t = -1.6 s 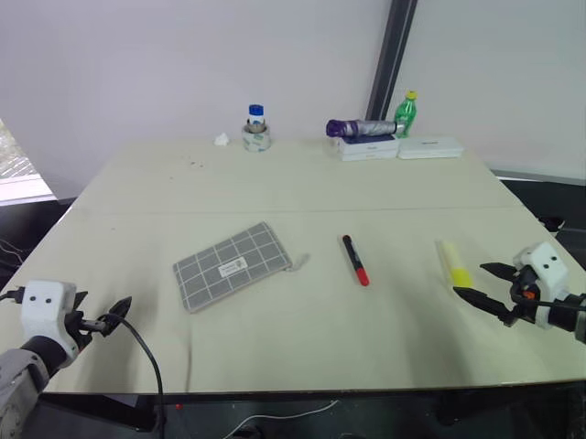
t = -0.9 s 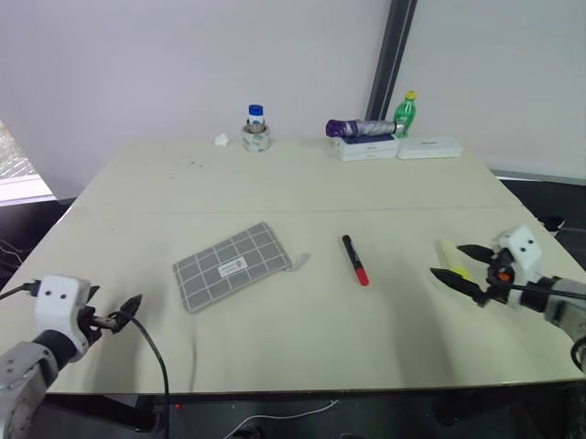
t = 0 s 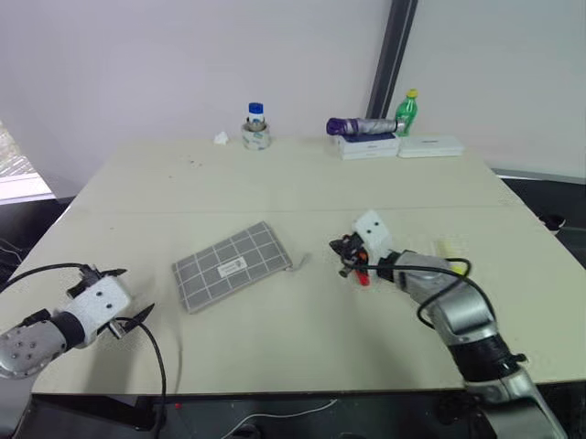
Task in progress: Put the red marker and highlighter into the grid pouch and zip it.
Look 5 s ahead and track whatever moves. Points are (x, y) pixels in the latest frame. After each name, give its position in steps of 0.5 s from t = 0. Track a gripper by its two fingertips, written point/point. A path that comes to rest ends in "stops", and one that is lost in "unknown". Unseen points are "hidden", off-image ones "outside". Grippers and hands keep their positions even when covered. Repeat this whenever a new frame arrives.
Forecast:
gray grid pouch: (232, 266) (226, 267) (221, 269) (222, 266) (225, 262) (244, 255) (259, 250) (265, 249) (273, 243) (280, 234) (282, 226)
left gripper: (127, 270)/(155, 303) (151, 267)/(169, 305) (175, 264)/(183, 308) (188, 267)/(194, 301) (200, 274)/(202, 288) (217, 270)/(221, 276) (230, 266)/(236, 270) (236, 264)/(242, 269) (249, 262)/(254, 268) (255, 252)/(260, 257) (256, 245)/(261, 250)
right gripper: (330, 243)/(333, 241) (305, 251)/(309, 248) (281, 258)/(284, 255) (279, 256)/(282, 253) (284, 251)/(287, 247) (297, 244)/(303, 232) (303, 247)/(317, 234) (303, 244)/(308, 241) (295, 251)/(300, 245) (284, 265)/(294, 248) (300, 262)/(313, 241)

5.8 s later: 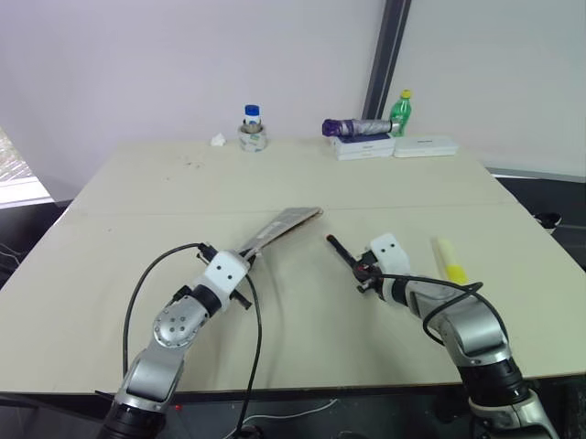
gray grid pouch: (277, 230) (280, 234) (282, 237) (283, 237) (284, 237) (284, 238) (289, 244) (302, 250) (314, 250) (324, 244) (335, 238)
black marker with red cap: (348, 257) (353, 250) (350, 248) (355, 246) (360, 245) (357, 244) (352, 251) (334, 261) (323, 264) hidden hidden
left gripper: (253, 248)/(257, 253) (257, 250)/(261, 256) (260, 252)/(264, 258) (261, 252)/(265, 258) (262, 252)/(266, 259) (264, 253)/(267, 259) (269, 260)/(271, 267) (283, 267)/(284, 274) (293, 266)/(294, 273) (299, 257)/(301, 263) (304, 249)/(308, 254)
right gripper: (353, 270)/(359, 263) (361, 264)/(368, 256) (362, 261)/(369, 253) (369, 260)/(376, 252) (375, 259)/(381, 251) (370, 258)/(376, 249) (368, 261)/(372, 253) (347, 267)/(348, 258) (351, 268)/(354, 261) (395, 269)/(404, 263) (440, 270)/(454, 266)

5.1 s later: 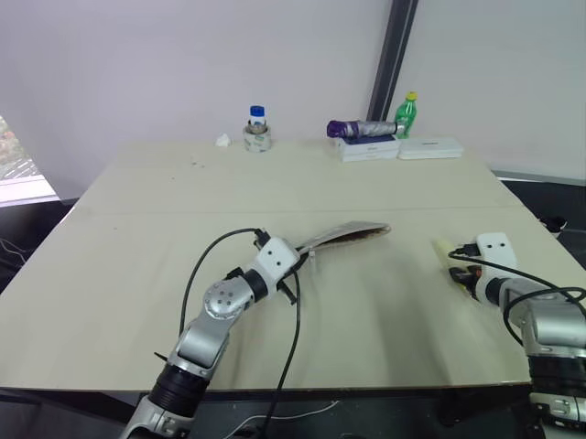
gray grid pouch: (337, 237) (333, 237) (329, 239) (328, 242) (332, 241) (335, 241) (336, 243) (337, 242) (342, 239) (347, 234) (352, 230)
yellow highlighter: (454, 263) (427, 260) (392, 257) (365, 255) (356, 249) (346, 244) (348, 243) (353, 241) hidden hidden hidden
left gripper: (305, 247)/(309, 252) (303, 248)/(307, 253) (301, 248)/(304, 255) (302, 252)/(304, 258) (303, 252)/(306, 257) (303, 252)/(308, 257) (304, 252)/(309, 258) (305, 254)/(309, 259) (309, 249)/(313, 254) (316, 240)/(320, 245) (321, 233)/(325, 238)
right gripper: (449, 270)/(464, 266) (425, 268)/(437, 262) (393, 266)/(404, 256) (372, 266)/(382, 252) (374, 257)/(390, 236) (376, 248)/(398, 220) (368, 246)/(385, 225) (361, 250)/(369, 242) (352, 249)/(358, 245) (334, 248)/(341, 242) (320, 246)/(327, 241)

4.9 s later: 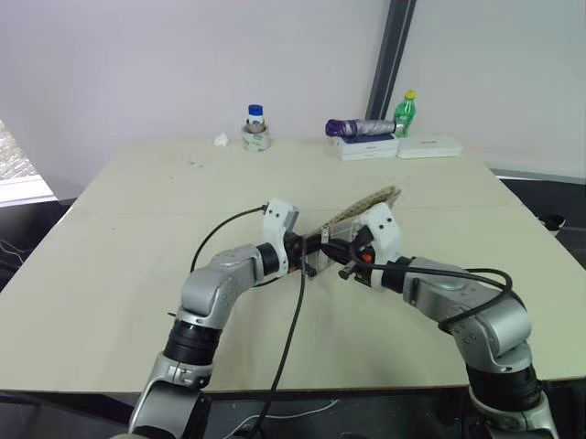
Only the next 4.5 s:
gray grid pouch: (351, 230) (350, 232) (348, 234) (350, 237) (340, 243) (330, 243) (314, 244) (300, 227) (298, 210) (292, 246)
left gripper: (321, 233)/(325, 238) (321, 236)/(325, 241) (321, 240)/(325, 244) (323, 241)/(327, 246) (316, 242)/(320, 247) (294, 243)/(298, 247) (279, 242)/(283, 246) (269, 232)/(275, 235) (264, 214)/(269, 219) (245, 244)/(269, 273)
right gripper: (320, 246)/(327, 241) (326, 246)/(336, 238) (334, 246)/(348, 234) (326, 250)/(333, 241) (333, 240)/(338, 236) (362, 227)/(366, 223) (374, 219)/(378, 216) (362, 235)/(375, 223) (375, 248)/(390, 238) (376, 261)/(391, 251)

